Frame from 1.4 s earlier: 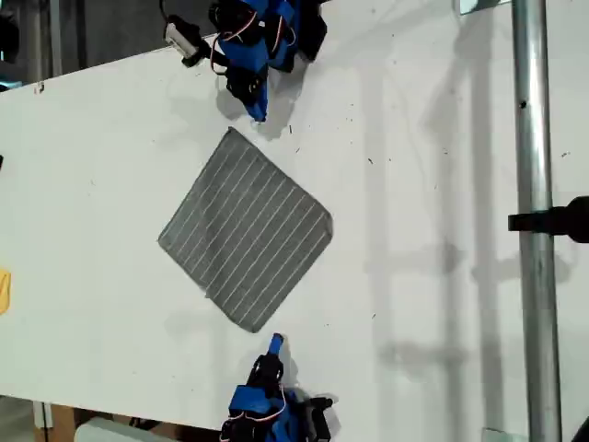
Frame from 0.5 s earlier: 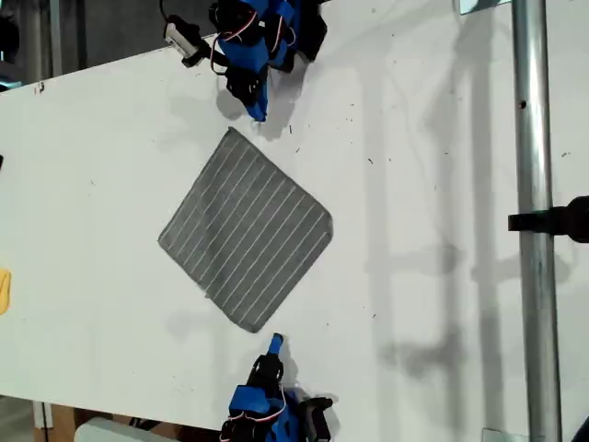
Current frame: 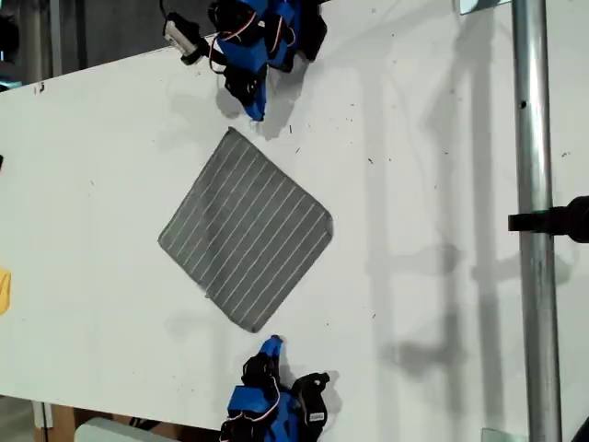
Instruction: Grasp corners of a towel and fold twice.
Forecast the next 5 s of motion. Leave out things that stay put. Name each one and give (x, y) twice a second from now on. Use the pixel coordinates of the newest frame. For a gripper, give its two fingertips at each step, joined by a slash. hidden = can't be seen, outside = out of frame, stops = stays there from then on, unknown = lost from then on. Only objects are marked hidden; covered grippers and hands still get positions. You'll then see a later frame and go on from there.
robot's left gripper: (277, 335)/(277, 335) (272, 333)/(273, 334) (261, 339)/(261, 340) (251, 335)/(251, 337) (253, 334)/(254, 337) (256, 331)/(257, 334) (253, 331)/(254, 335) (252, 331)/(253, 335) (253, 332)/(254, 336) (257, 332)/(258, 337) (246, 326)/(246, 348)
robot's right gripper: (262, 111)/(261, 113) (258, 127)/(258, 127) (260, 146)/(260, 147) (283, 195)/(283, 196) (304, 216)/(312, 229) (315, 208)/(328, 224) (316, 210)/(329, 225) (304, 213)/(316, 229) (311, 215)/(322, 230) (314, 214)/(315, 215) (316, 213)/(316, 214)

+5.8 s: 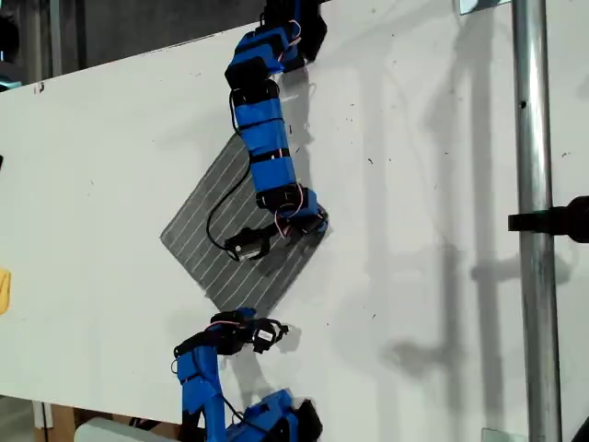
gray striped towel: (246, 230) (247, 228) (258, 227) (264, 225) (266, 223) (257, 221) (245, 219) (225, 215) (230, 215) (233, 215) (236, 214)
robot's left gripper: (252, 321)/(252, 331) (257, 316)/(257, 317) (284, 308)/(284, 309) (308, 295)/(308, 295) (314, 290)/(314, 291) (279, 290)/(279, 291) (234, 292)/(234, 293) (204, 291)/(204, 297) (204, 293)/(205, 299) (207, 291)/(207, 297) (216, 294)/(216, 299)
robot's right gripper: (318, 211)/(318, 212) (315, 197)/(316, 198) (316, 174)/(316, 175) (308, 147)/(308, 148) (303, 143)/(304, 144) (276, 145)/(276, 146) (221, 152)/(221, 153) (183, 150)/(183, 150) (191, 150)/(191, 151) (252, 154)/(253, 154) (260, 150)/(265, 169)

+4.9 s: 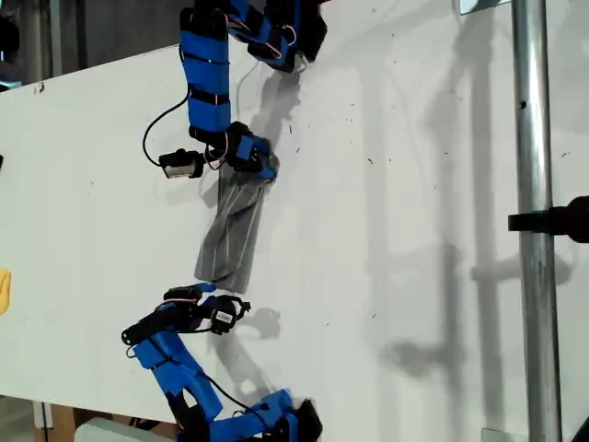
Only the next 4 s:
gray striped towel: (236, 215) (236, 213) (236, 212) (236, 212) (236, 212) (234, 222) (243, 205) (262, 162) (265, 172)
robot's left gripper: (215, 292)/(215, 298) (219, 295)/(219, 302) (228, 317)/(228, 325) (268, 344)/(268, 345) (285, 331)/(285, 331) (287, 336)/(287, 336) stops
robot's right gripper: (262, 152)/(266, 167) (232, 124)/(234, 148) (249, 92)/(240, 122) (267, 96)/(255, 128) (260, 113)/(248, 142) (245, 142)/(238, 169) (241, 139)/(241, 140) (245, 94)/(244, 95) (248, 165)/(247, 168)

